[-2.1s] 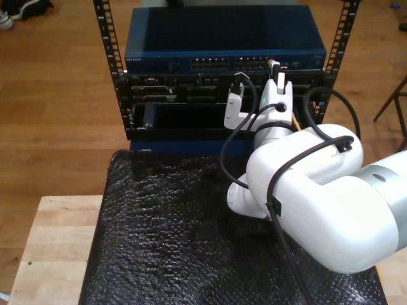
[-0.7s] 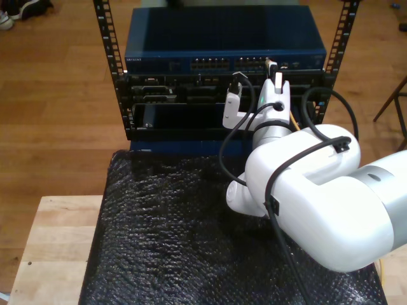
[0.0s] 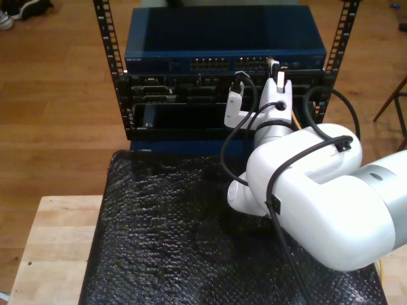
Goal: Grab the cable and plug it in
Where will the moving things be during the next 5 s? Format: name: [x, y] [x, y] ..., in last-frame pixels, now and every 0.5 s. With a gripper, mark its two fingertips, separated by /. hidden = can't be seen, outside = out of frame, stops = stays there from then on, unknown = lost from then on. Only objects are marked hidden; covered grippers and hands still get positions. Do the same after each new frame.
robot gripper: [275, 62]/[273, 67] [274, 60]/[273, 66] [272, 60]/[271, 66] [271, 59]/[270, 65] [272, 58]/[271, 64] [271, 58]/[271, 67] [275, 61]/[275, 77] [291, 72]/[288, 89] [317, 83]/[314, 100] [358, 76]/[355, 93] outside

